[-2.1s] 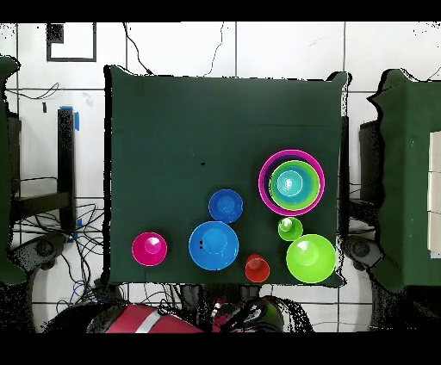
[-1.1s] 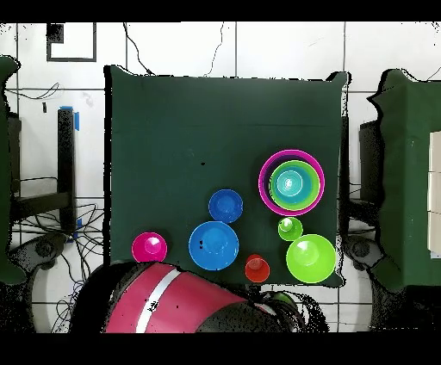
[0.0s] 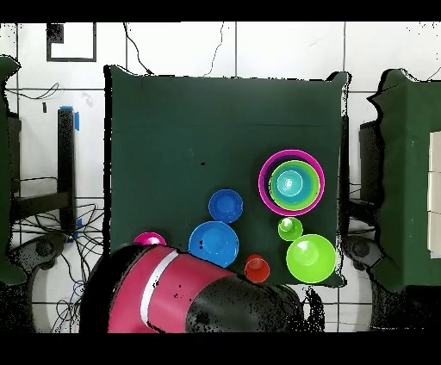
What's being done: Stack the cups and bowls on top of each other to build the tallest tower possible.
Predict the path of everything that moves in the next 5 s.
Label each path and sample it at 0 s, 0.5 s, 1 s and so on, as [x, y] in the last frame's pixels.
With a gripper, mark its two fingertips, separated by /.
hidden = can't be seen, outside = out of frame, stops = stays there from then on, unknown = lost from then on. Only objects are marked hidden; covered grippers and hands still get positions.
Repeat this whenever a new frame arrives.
robot gripper: [251, 289]/[274, 300] [251, 286]/[274, 296] [249, 284]/[273, 294] [248, 280]/[272, 290] [247, 275]/[270, 286] [246, 272]/[270, 283] [246, 275]/[270, 285] [247, 282]/[270, 292] [247, 287]/[270, 298] [247, 289]/[270, 301] [247, 289]/[270, 301]

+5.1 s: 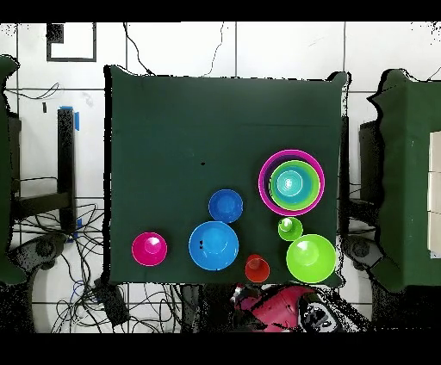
robot gripper: [247, 289]/[269, 302] [245, 284]/[267, 297] [244, 283]/[266, 296] [244, 283]/[266, 296] [245, 280]/[267, 293] [247, 278]/[269, 291] [248, 274]/[270, 287] [247, 270]/[269, 283] [245, 266]/[268, 279] stops

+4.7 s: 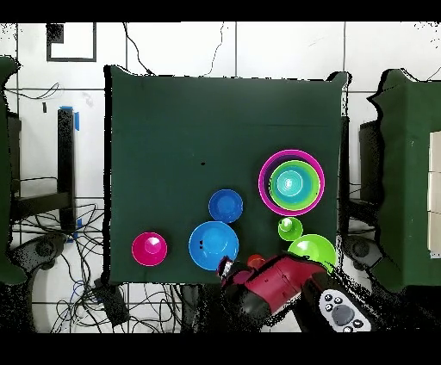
robot gripper: [244, 264]/[266, 278] [243, 264]/[264, 280] [244, 263]/[266, 277] [247, 262]/[269, 276] [247, 263]/[267, 278] [246, 263]/[265, 281] [248, 264]/[265, 282] [249, 264]/[268, 282] [251, 263]/[270, 281] [254, 263]/[273, 280] [255, 263]/[275, 279]

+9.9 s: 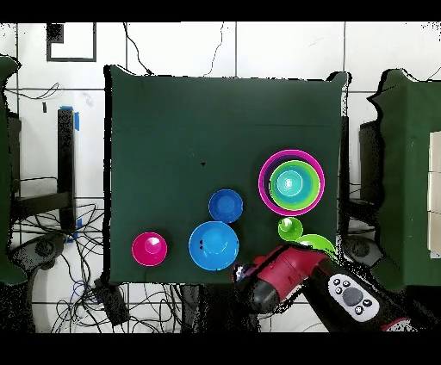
red cup: [264, 269] [264, 269] [265, 266] [268, 261] [267, 260] [260, 264] [253, 259] [247, 254] [240, 238] [243, 217] [253, 200]
robot gripper: [255, 264]/[271, 281] [255, 264]/[272, 281] [256, 262]/[273, 279] [259, 258]/[276, 274] [256, 258]/[275, 273] [250, 263]/[270, 275] [243, 259]/[264, 269] [236, 254]/[259, 262] [229, 238]/[252, 246] [232, 216]/[255, 224] [241, 199]/[265, 207]

